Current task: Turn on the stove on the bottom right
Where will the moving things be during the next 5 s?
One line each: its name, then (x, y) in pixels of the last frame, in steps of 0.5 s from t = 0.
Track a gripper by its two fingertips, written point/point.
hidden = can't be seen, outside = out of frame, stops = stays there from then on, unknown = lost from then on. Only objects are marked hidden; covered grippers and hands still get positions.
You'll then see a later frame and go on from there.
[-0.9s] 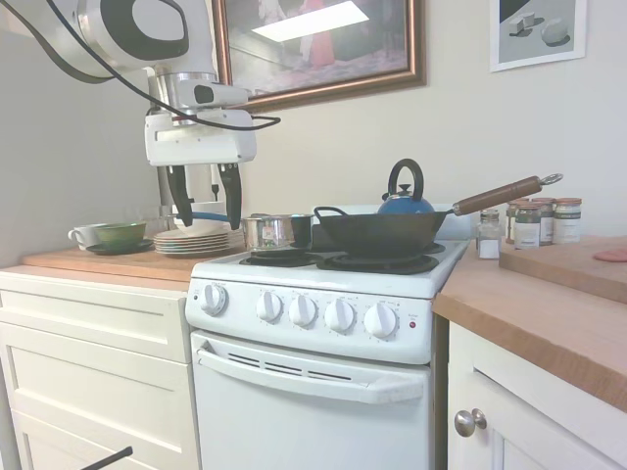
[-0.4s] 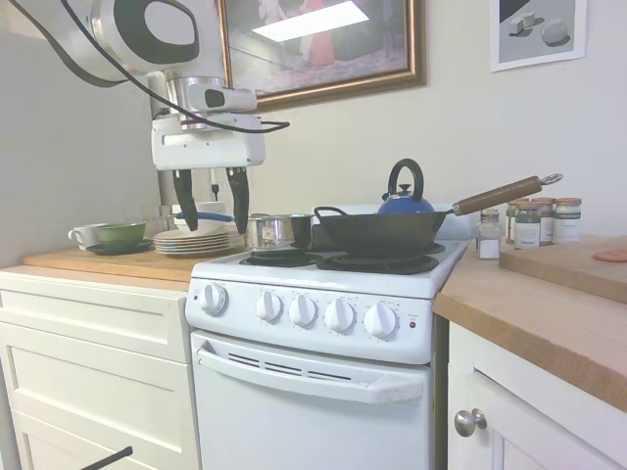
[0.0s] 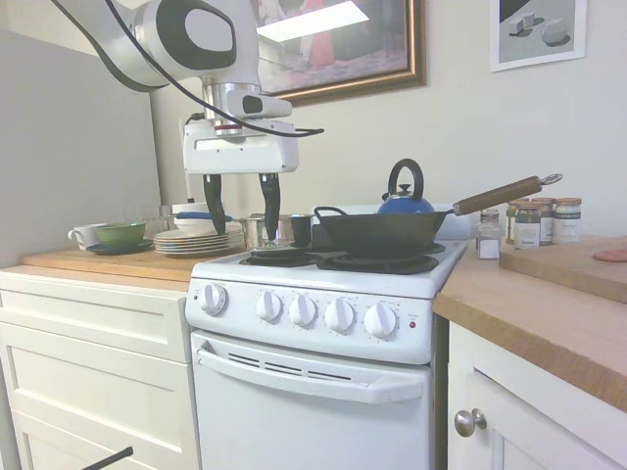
gripper: (268, 232)/(229, 228) (317, 249)/(274, 246) (343, 267)/(311, 265) (364, 288)/(349, 288) (379, 295)/(379, 295) (391, 306)/(391, 306) (389, 307)/(389, 307) (380, 304)/(380, 304) (364, 303)/(364, 303) (361, 308)/(361, 308) (367, 324)/(367, 324)

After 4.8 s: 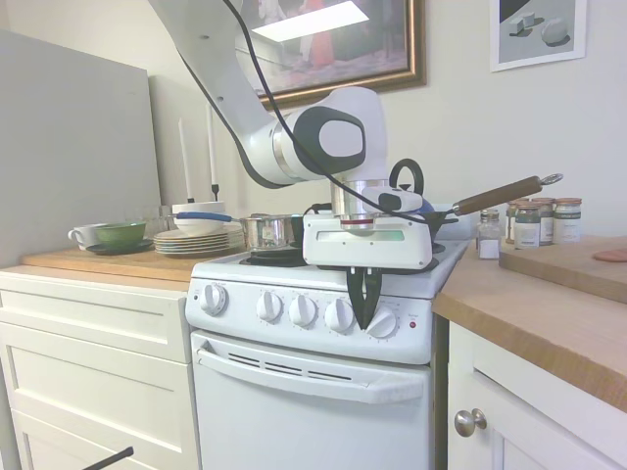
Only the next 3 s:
gripper: (365, 320)/(365, 320) (369, 324)/(369, 324) (367, 319)/(367, 319) (335, 291)/(335, 291) (305, 270)/(303, 270) (303, 260)/(286, 258) (311, 261)/(278, 257)

